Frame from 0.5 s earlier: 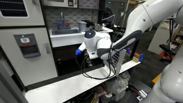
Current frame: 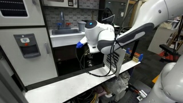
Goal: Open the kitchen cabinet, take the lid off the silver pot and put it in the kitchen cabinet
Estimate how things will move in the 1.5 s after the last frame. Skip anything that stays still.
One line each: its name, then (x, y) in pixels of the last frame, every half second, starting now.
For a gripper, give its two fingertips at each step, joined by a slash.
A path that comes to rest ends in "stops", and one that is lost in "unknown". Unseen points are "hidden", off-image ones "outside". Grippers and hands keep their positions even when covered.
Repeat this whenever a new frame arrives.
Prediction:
gripper: (91, 57)/(97, 51) (93, 51)/(99, 45) (92, 48)/(99, 43) (95, 46)/(103, 42)

